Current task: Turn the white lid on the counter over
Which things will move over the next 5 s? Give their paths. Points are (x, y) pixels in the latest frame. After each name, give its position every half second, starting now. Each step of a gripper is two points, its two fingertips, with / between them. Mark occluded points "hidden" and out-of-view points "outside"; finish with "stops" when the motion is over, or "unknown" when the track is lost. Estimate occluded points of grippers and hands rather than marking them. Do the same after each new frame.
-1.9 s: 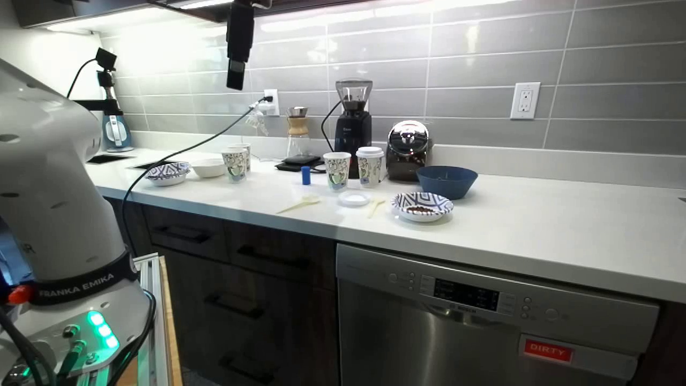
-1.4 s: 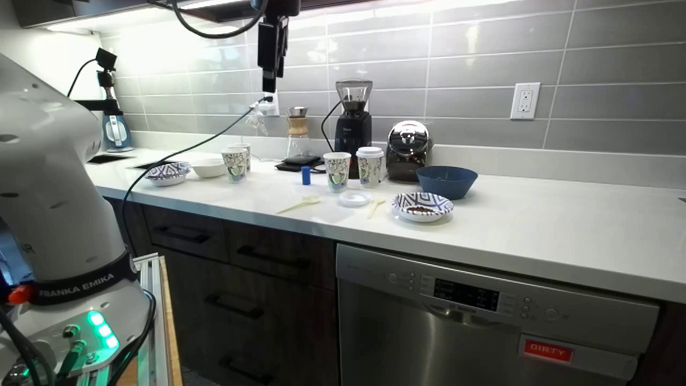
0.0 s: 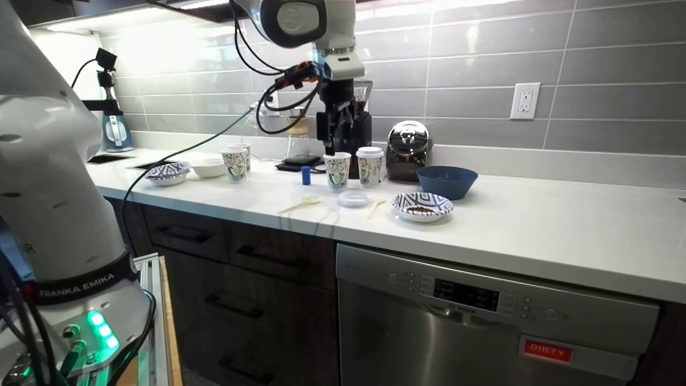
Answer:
gripper: (331, 155)/(347, 140) (342, 179)/(356, 164) (343, 186)/(357, 173) (344, 187)/(357, 174) (345, 190)/(359, 177) (351, 195)/(364, 182) (356, 199)/(370, 187) (353, 201)/(368, 190) (351, 202)/(367, 193) (350, 203)/(366, 194) (347, 206)/(364, 197)

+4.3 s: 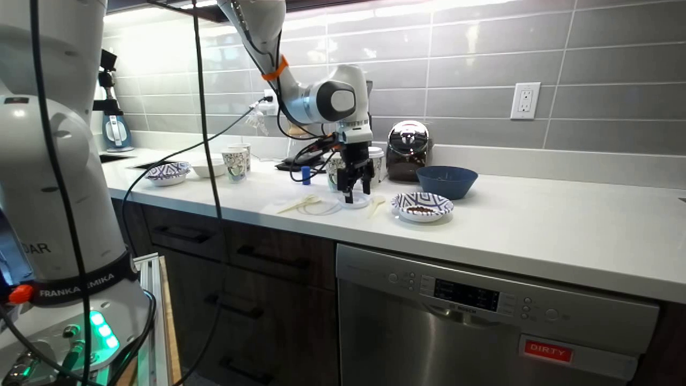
white plastic lid: (354, 199) (353, 196) (352, 195) (352, 191) (353, 185) (354, 176) (358, 173) (363, 183) (361, 185) (361, 191) (361, 193)
gripper: (350, 203)/(366, 194) (349, 205)/(365, 196) (349, 207)/(363, 200) (352, 201)/(357, 198) (356, 191)/(357, 190) (348, 174)/(348, 173) (365, 178)/(366, 176) (366, 186)/(366, 185) (364, 189)/(365, 186) (359, 201)/(365, 186) (350, 201)/(359, 180)

